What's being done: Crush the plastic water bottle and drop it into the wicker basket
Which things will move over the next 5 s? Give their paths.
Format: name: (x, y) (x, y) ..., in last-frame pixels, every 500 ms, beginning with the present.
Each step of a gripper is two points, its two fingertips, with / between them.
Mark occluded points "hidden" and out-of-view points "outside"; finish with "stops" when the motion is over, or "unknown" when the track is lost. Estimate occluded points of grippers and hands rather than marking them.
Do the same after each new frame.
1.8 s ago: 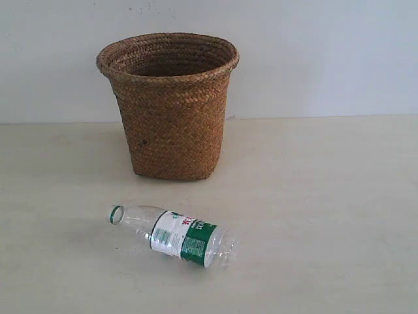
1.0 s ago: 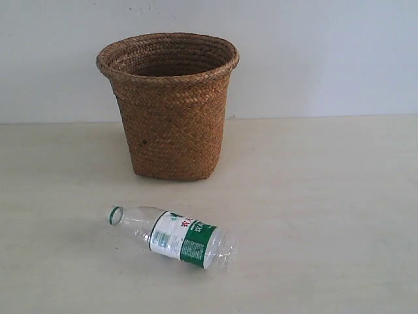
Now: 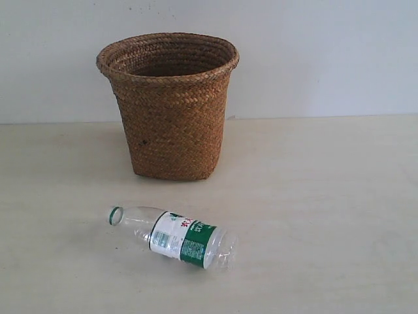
clear plastic water bottle: (174, 237) (174, 237) (174, 237) (174, 237) (174, 237) (177, 239) (180, 240) (185, 236) (185, 238) stops
robot's left gripper: outside (70, 208)/(70, 218) (111, 193)/(101, 230) (117, 197)/(107, 232) (119, 201)/(109, 236) (129, 207)/(117, 242) (123, 239)/(122, 262) (123, 249)/(123, 271) stops
robot's right gripper: outside outside outside outside outside outside outside outside outside outside (309, 135)/(309, 135)

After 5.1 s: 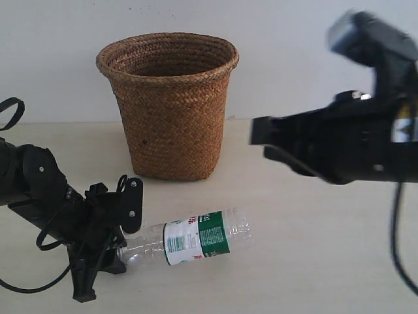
robot's left gripper: (123, 249)/(121, 272) (123, 249)/(121, 272) (124, 245)/(122, 268) (124, 243)/(122, 266) (125, 240)/(122, 263) (124, 240)/(122, 263) (124, 240)/(122, 263) (124, 243)/(121, 266) stops
robot's right gripper: (264, 153)/(264, 153) (225, 195)/(225, 195) (214, 209)/(214, 209) (210, 231)/(210, 231) (212, 239)/(212, 239) (212, 247)/(212, 247) (213, 248)/(213, 248) (212, 209)/(212, 209) (194, 206)/(194, 206) (192, 221)/(192, 221) (189, 227)/(189, 227)

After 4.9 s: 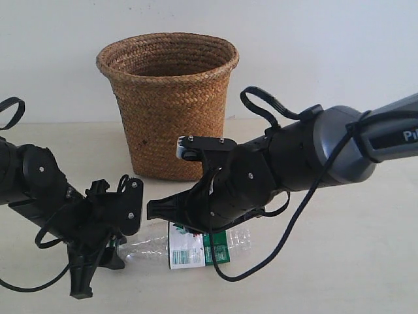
clear plastic water bottle: (186, 245) (186, 248) (186, 251) (185, 253) (185, 253) (186, 252) (186, 249) (187, 246) (187, 244) stops
robot's right gripper: (189, 226)/(189, 226) (191, 231)/(191, 231) (192, 245)/(192, 245) (191, 251)/(191, 251) (192, 253)/(192, 253) (193, 244)/(193, 244) (249, 171)/(249, 171) (371, 127)/(371, 127) (405, 126)/(405, 126) outside outside

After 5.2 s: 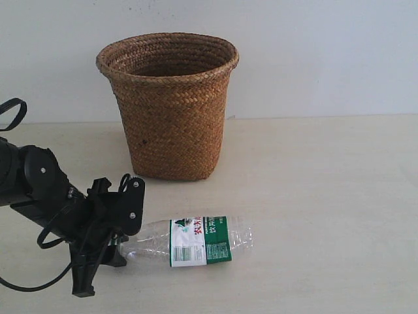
clear plastic water bottle: (187, 242) (187, 242) (187, 242) (187, 242) (187, 242) (187, 242) (188, 231) (189, 195) (192, 100) (197, 157) (179, 166)
robot's left gripper: (126, 241)/(123, 263) (126, 241)/(123, 263) (126, 240)/(124, 263) (126, 240)/(124, 263) (126, 241)/(124, 263) (126, 241)/(124, 263) (126, 241)/(124, 264) (125, 203)/(124, 227) (98, 96)/(107, 126) (116, 168)/(120, 192) (94, 171)/(93, 196)

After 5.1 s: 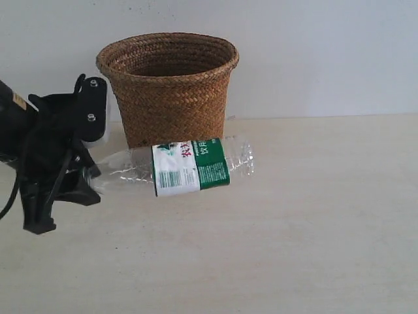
clear plastic water bottle: (175, 168) hidden (179, 59) (157, 82) hidden hidden hidden hidden hidden hidden hidden
robot's left gripper: (96, 175)/(95, 200) outside (27, 18)/(73, 74) (40, 95)/(85, 136) (97, 179)/(99, 180) (21, 219)/(23, 220) outside outside outside outside outside

